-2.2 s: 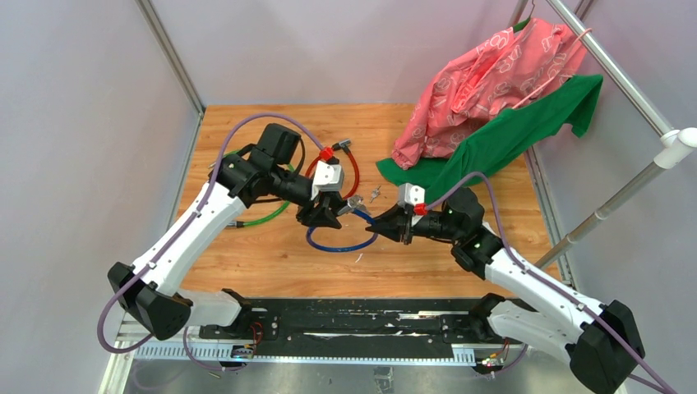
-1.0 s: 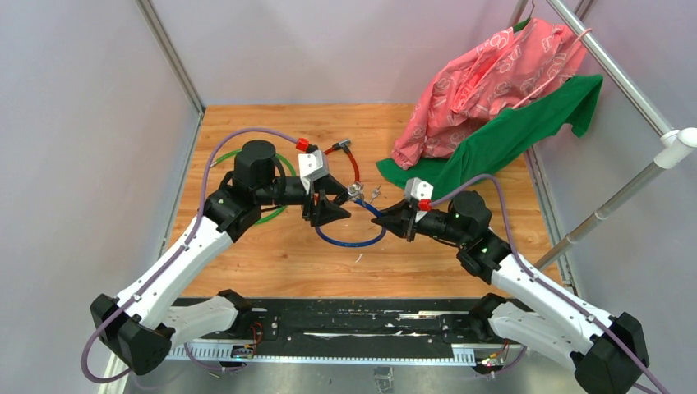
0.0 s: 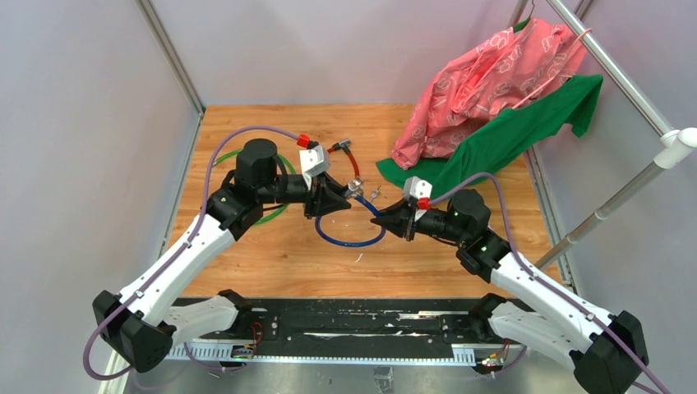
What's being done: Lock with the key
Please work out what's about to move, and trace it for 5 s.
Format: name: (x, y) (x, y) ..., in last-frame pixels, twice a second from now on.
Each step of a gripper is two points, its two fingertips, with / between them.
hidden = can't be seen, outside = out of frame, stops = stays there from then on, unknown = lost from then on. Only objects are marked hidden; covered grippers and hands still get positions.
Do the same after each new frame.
blue cable lock: (351, 219) (351, 226) (351, 233) stops
silver keys: (355, 186) (359, 197) (363, 209) (361, 211) stops
robot's left gripper: (350, 197)/(352, 204) (353, 222)/(355, 229) (355, 216)/(358, 223) (355, 216)/(357, 223) (355, 217)/(358, 224) (355, 219)/(358, 226) (356, 220)/(358, 227) (351, 223)/(353, 229) stops
robot's right gripper: (371, 218)/(372, 214) (379, 216)/(388, 191) (367, 203)/(372, 194) (361, 207)/(366, 197) (360, 208)/(362, 204) (359, 210)/(360, 206) (362, 209)/(362, 209) (396, 189)/(396, 189) (374, 221)/(383, 206) (358, 216)/(361, 195) (363, 219)/(363, 206)

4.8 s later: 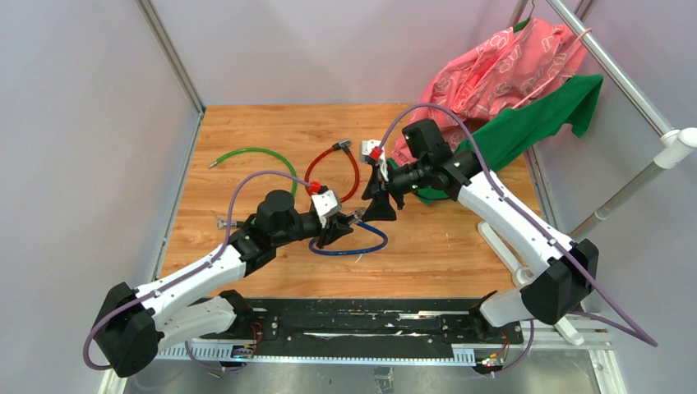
blue cable lock: (348, 237) (348, 237) (348, 237) (348, 237) (348, 239) (347, 239) (347, 239) (347, 238) (348, 233) (361, 219) (373, 206)
silver keys: (360, 214) (360, 214) (360, 214) (360, 214) (360, 217) (360, 218) (360, 218) (362, 212) (365, 201) (371, 190) (376, 179)
robot's left gripper: (351, 222)/(353, 229) (351, 223)/(354, 229) (351, 222)/(354, 228) (350, 222)/(353, 229) (346, 226)/(349, 232) (348, 225)/(350, 231) (349, 225)/(351, 232) (348, 223)/(351, 229) (349, 217)/(352, 224) (346, 232)/(347, 234) (339, 216)/(353, 244)
robot's right gripper: (362, 219)/(362, 200) (362, 216)/(362, 208) (360, 212)/(360, 205) (360, 211)/(360, 210) (392, 193)/(392, 193) (372, 233)/(377, 217) (361, 227)/(365, 207) (359, 216)/(359, 216) (370, 196)/(370, 196) (399, 171)/(399, 171) (383, 169)/(383, 169)

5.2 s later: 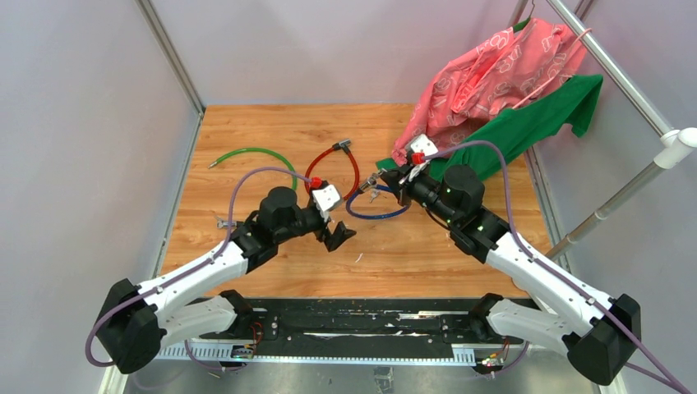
blue cable lock: (377, 201) (357, 228) (371, 242) (358, 234) (356, 236) (354, 238) (355, 237) (356, 236) (353, 230) (336, 199) (322, 163)
silver keys: (378, 175) (363, 196) (361, 209) (360, 208) (358, 209) (352, 217) (354, 216) (357, 212) (358, 208) (351, 199) (347, 172)
robot's left gripper: (340, 202)/(356, 231) (349, 180)/(361, 212) (357, 206)/(358, 227) (359, 217)/(360, 225) (355, 217)/(356, 224) (349, 219)/(350, 227) (349, 220)/(350, 227) (348, 220)/(349, 228) (346, 215)/(347, 223) (342, 205)/(343, 213) (337, 158)/(338, 165)
robot's right gripper: (379, 172)/(379, 172) (367, 194)/(367, 194) (362, 207)/(362, 207) (361, 206)/(361, 206) (387, 187)/(387, 187) (363, 186)/(373, 169) (349, 214)/(355, 202) (348, 215)/(348, 214) (386, 190)/(386, 190) (375, 197)/(383, 191) (349, 179)/(361, 166)

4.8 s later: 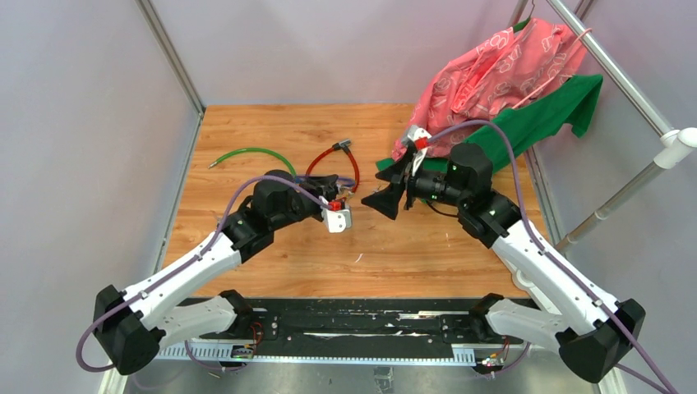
blue cable lock: (327, 182) (322, 181) (325, 205) (334, 210) stops
silver keys: (347, 194) (352, 197) (358, 226) hidden hidden hidden hidden hidden hidden hidden hidden
red cable lock: (332, 172) (331, 172) (334, 176) (346, 184) stops
robot's left gripper: (338, 180)/(339, 187) (338, 179)/(338, 185) (350, 226)/(349, 232) (361, 225)/(362, 232) stops
robot's right gripper: (362, 199)/(375, 176) (359, 180)/(374, 182) (364, 223)/(380, 226) (368, 220)/(377, 224) (374, 222)/(381, 226) (367, 219)/(374, 224) (363, 220)/(372, 226) (367, 224)/(370, 226) (400, 213)/(400, 213) (375, 226)/(384, 221) (368, 229)/(370, 227)

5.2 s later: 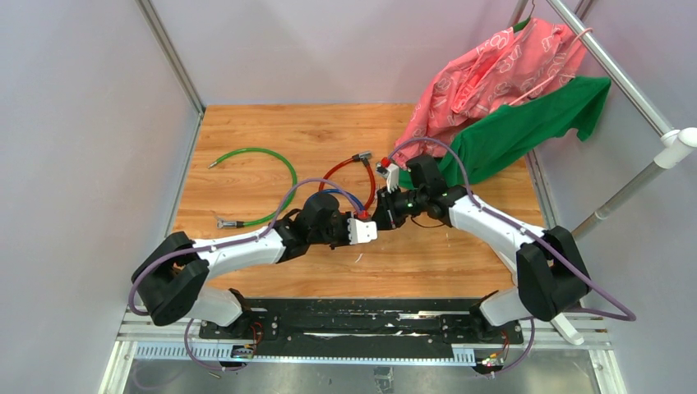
blue cable lock: (335, 210) (337, 226) (338, 233) stops
red cable lock: (347, 185) (357, 206) (361, 216) stops
robot's left gripper: (359, 228)/(360, 235) (356, 243)/(356, 250) (353, 241)/(351, 248) (353, 241)/(351, 248) (355, 237)/(354, 244) stops
robot's right gripper: (367, 228)/(368, 228) (363, 238)/(363, 238) (354, 239)/(354, 239) (361, 242)/(358, 234) (361, 226)/(371, 209) (358, 234)/(363, 226) (361, 232)/(361, 232) (362, 234)/(362, 234) (371, 243)/(370, 215) (365, 232)/(372, 216) (363, 230)/(365, 224)

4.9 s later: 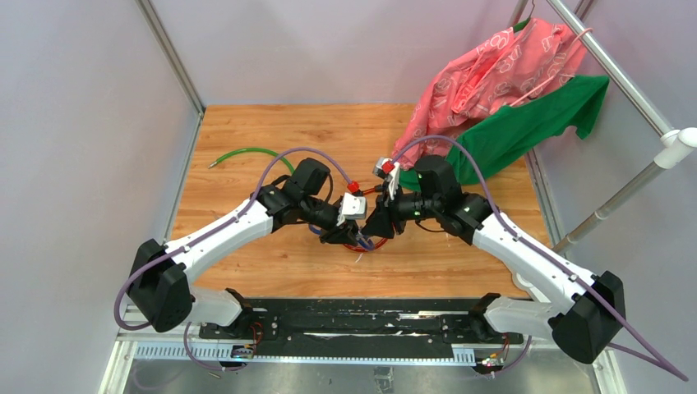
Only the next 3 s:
robot's right gripper: (362, 230)/(366, 222) (363, 231)/(366, 226) (372, 222)/(372, 222) (405, 217)/(405, 217) (359, 241)/(367, 226) (359, 236)/(359, 236) (374, 226)/(374, 226)

